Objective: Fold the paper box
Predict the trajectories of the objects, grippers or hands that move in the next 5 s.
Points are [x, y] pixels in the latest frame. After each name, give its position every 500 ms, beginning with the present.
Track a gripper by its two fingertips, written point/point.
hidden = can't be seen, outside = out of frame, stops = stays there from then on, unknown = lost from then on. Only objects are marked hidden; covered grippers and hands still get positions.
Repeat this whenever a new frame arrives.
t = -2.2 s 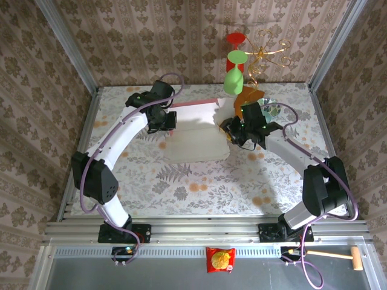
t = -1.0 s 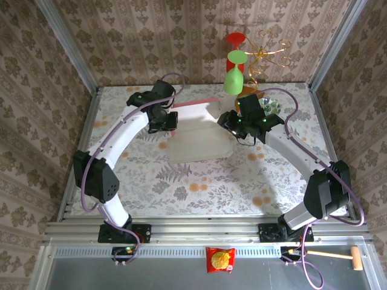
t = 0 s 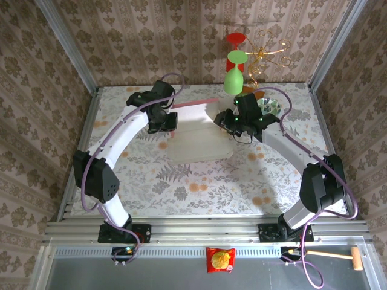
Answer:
robot's right gripper: [215, 122]/[220, 125] [216, 122]/[220, 124] [240, 99]/[249, 102] [226, 107]/[235, 107] [223, 110]/[223, 110] [218, 115]/[220, 114] [244, 80]/[249, 81] [234, 117]/[237, 117] [226, 114]/[229, 112] [221, 116]/[225, 114] [219, 115]/[224, 112]

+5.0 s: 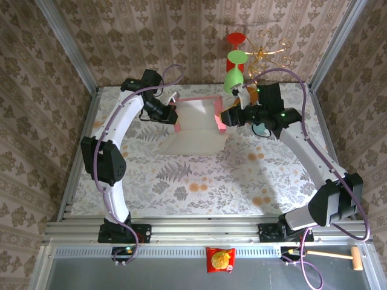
pink and white paper box: [196, 126] [195, 126] [197, 125] [200, 123] [203, 123] [205, 122] stops
robot's right gripper: [219, 115]/[224, 112] [217, 115]/[222, 112] [221, 112]/[221, 112] [224, 109]/[224, 109] [226, 111]/[227, 110] [226, 110]/[228, 110] [225, 110]/[229, 109] [225, 110]/[230, 110] [228, 108]/[229, 108] stops

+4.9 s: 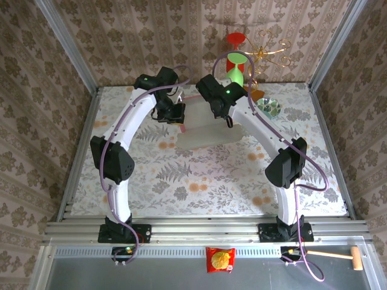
pink and white paper box: [208, 121] [204, 120] [202, 120] [199, 120] [197, 121] [195, 123] [192, 124] [191, 123] [195, 118] stops
robot's left gripper: [180, 124]/[181, 124] [180, 122]/[180, 122] [175, 122]/[182, 122] [171, 115]/[177, 114] [174, 115]/[177, 115] [174, 116]/[174, 116] [169, 116]/[169, 116] [167, 115]/[167, 115] [160, 112]/[172, 112] [163, 116]/[174, 116] [166, 109]/[172, 109]
robot's right gripper: [231, 107]/[232, 107] [230, 107]/[231, 106] [225, 111]/[226, 111] [226, 112]/[226, 112] [225, 113]/[226, 113] [224, 114]/[225, 114] [220, 116]/[221, 116] [219, 116]/[219, 116] [224, 115]/[224, 115] stops

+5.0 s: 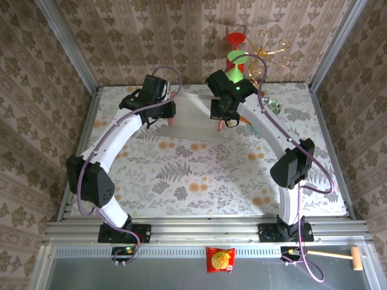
pink and white paper box: [192, 118] [189, 119] [190, 120] [190, 120] [190, 122] [195, 124] [203, 125] [203, 129] [201, 131] stops
robot's left gripper: [166, 109]/[172, 109] [167, 110]/[167, 110] [161, 112]/[171, 114] [163, 115]/[173, 115] [170, 117]/[170, 117] [168, 115]/[168, 115] [146, 97]/[160, 94] [153, 134]/[165, 125] [166, 144]/[172, 137] [166, 142]/[174, 133] [166, 143]/[173, 133]
robot's right gripper: [222, 116]/[223, 116] [219, 116]/[220, 116] [220, 118]/[220, 118] [220, 117]/[221, 117] [222, 118]/[223, 118] [221, 116]/[221, 116] [231, 120]/[232, 120] [229, 137]/[229, 138] [224, 141]/[225, 142] [224, 144]/[225, 144] [222, 145]/[223, 145]

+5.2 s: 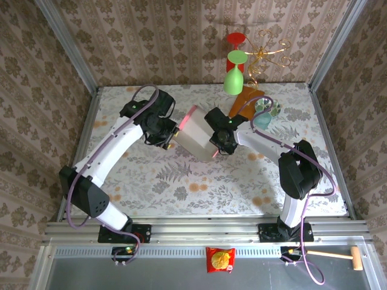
pink and white paper box: [199, 134] [199, 135] [193, 139] [182, 145] [185, 143] [191, 148] [191, 148] [187, 143] stops
robot's left gripper: [170, 144]/[175, 136] [174, 145]/[175, 143] [169, 144]/[170, 144] [161, 132]/[162, 132] [173, 124]/[173, 124] [184, 130]/[184, 130] [183, 128]/[183, 128] [148, 118]/[161, 123] [147, 135]/[158, 137] [154, 129]/[164, 132] [164, 130]/[167, 131]
robot's right gripper: [222, 145]/[223, 146] [222, 146]/[222, 146] [215, 145]/[222, 150] [208, 130]/[220, 136] [210, 128]/[220, 125] [202, 124]/[210, 116] [204, 121]/[205, 120] [210, 125]/[210, 125] stops

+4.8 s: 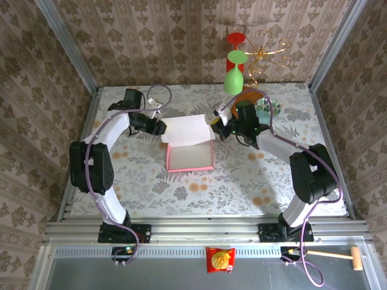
pink and white paper box: [189, 143] [191, 142] [186, 138] [186, 133] [186, 139] [185, 145] [184, 149] [185, 148] [185, 146] [189, 148] [196, 153]
robot's left gripper: [160, 128]/[166, 130] [166, 133]/[167, 133] [161, 127]/[162, 127] [161, 124]/[161, 124] [161, 132]/[161, 132] [162, 138]/[162, 138] [160, 142]/[160, 142] [159, 143]/[160, 143] [160, 141]/[160, 141] [161, 143]/[161, 143] [171, 147]/[171, 147]
robot's right gripper: [211, 124]/[211, 124] [212, 123]/[212, 122] [206, 119]/[207, 119] [204, 113]/[204, 113] [204, 120]/[204, 120] [204, 125]/[204, 125] [204, 131]/[204, 131] [203, 132]/[204, 132] [201, 125]/[201, 125] [204, 134]/[205, 135] [210, 143]/[217, 145]

